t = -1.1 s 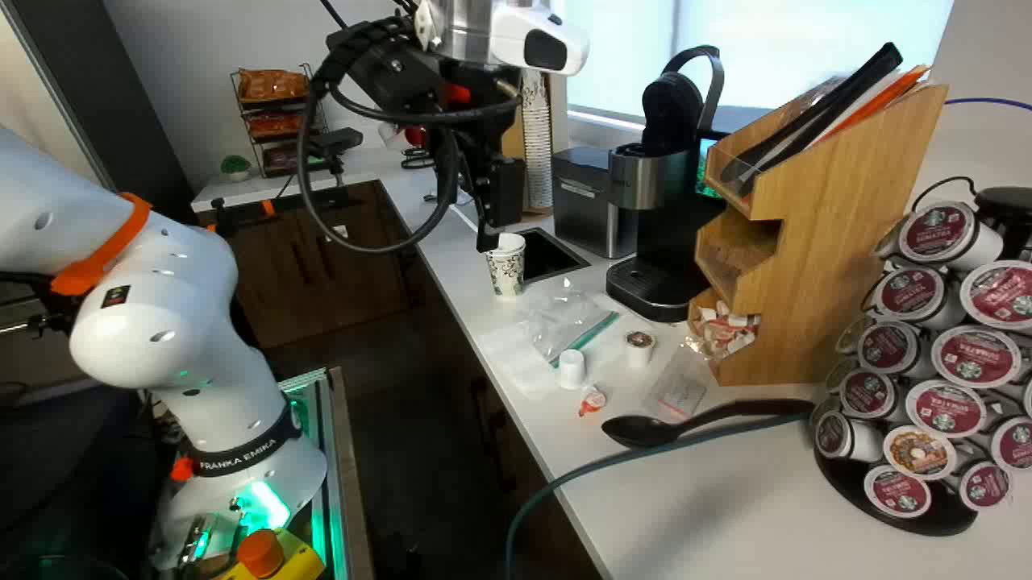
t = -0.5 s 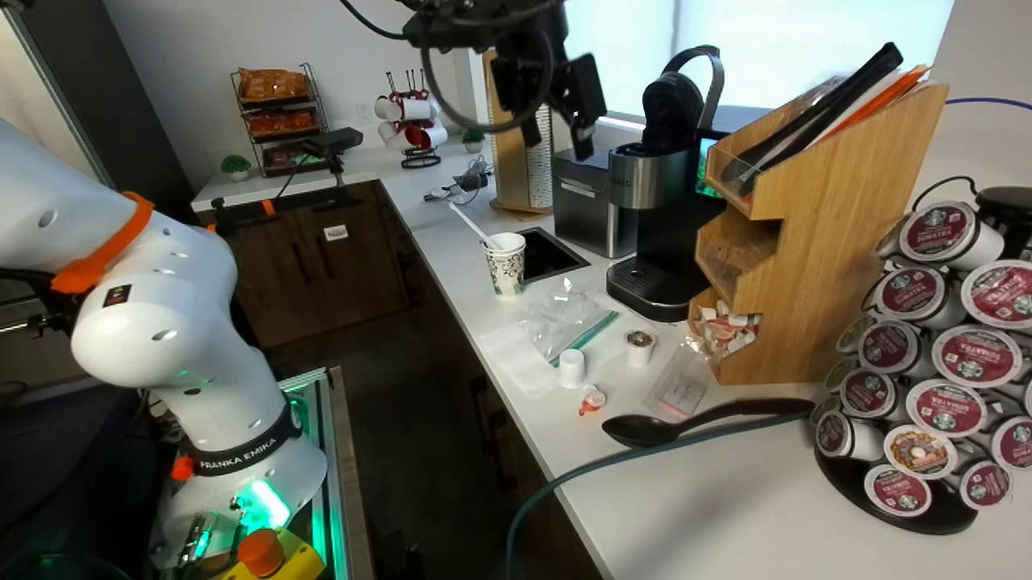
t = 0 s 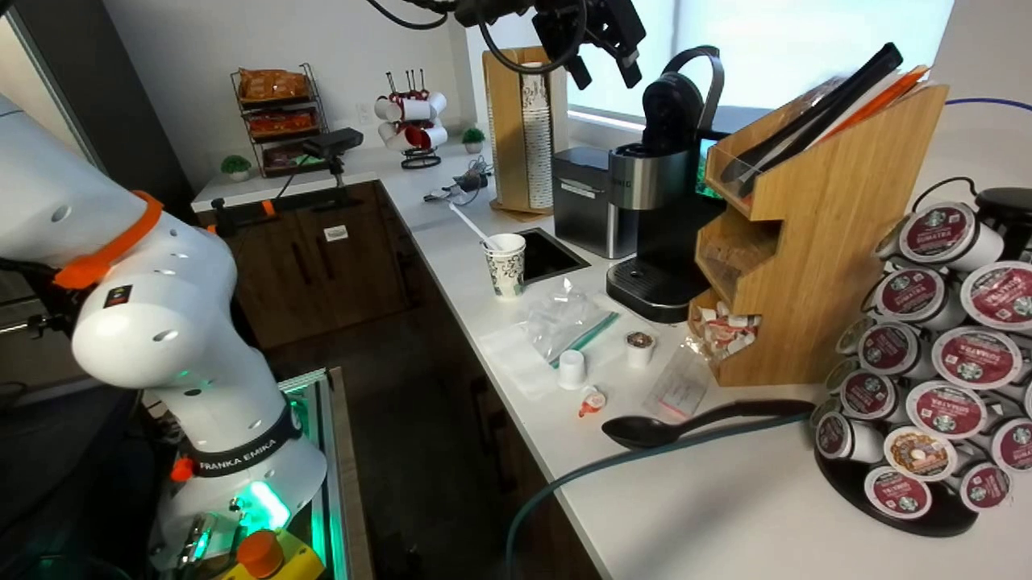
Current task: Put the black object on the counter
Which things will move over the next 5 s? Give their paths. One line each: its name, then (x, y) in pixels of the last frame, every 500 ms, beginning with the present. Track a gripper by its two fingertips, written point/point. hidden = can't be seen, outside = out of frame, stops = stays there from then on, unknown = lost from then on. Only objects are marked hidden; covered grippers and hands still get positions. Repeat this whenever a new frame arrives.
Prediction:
gripper: (638, 83)/(592, 86) (718, 77)/(678, 67) (772, 64)/(735, 48) (893, 52)/(845, 42) (850, 63)/(814, 55) (833, 85)/(799, 76) (812, 119)/(780, 107) (814, 114)/(781, 103) (827, 113)/(792, 103) (826, 128)/(792, 117) (823, 137)/(803, 130)

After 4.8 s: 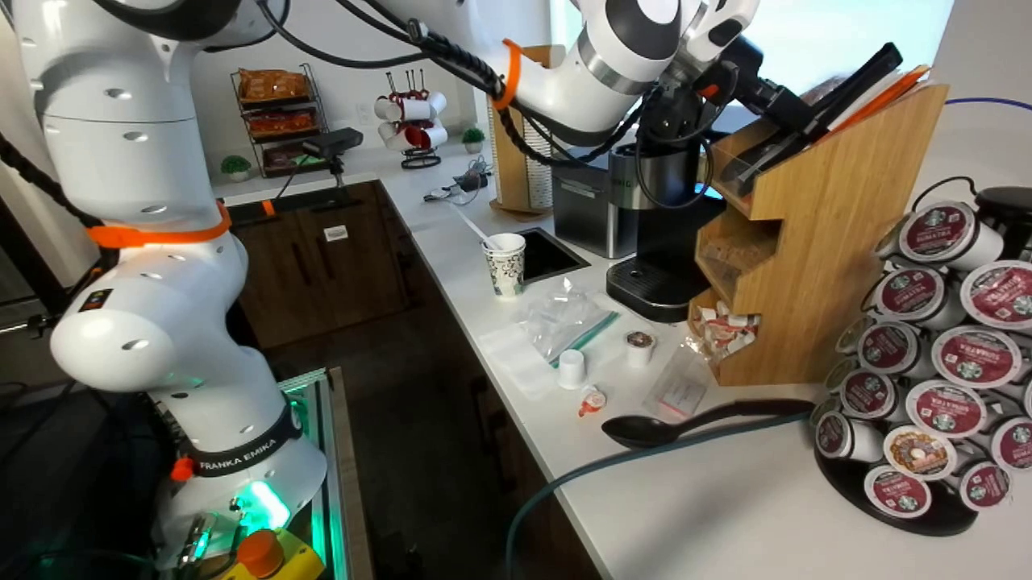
black plastic tongs: (813, 118) (810, 103) (807, 89) (779, 71) (695, 104) (614, 207) (608, 280) (628, 325) (639, 339) (651, 363) (663, 389)
gripper: (824, 138)/(798, 128) (817, 127)/(805, 123) (813, 110)/(804, 108) (800, 72)/(790, 73) (695, 122)/(690, 119) (607, 225)/(607, 219) (614, 300)/(616, 290) (617, 341)/(617, 329) (636, 351)/(635, 339) (637, 397)/(637, 384) (666, 413)/(665, 389)

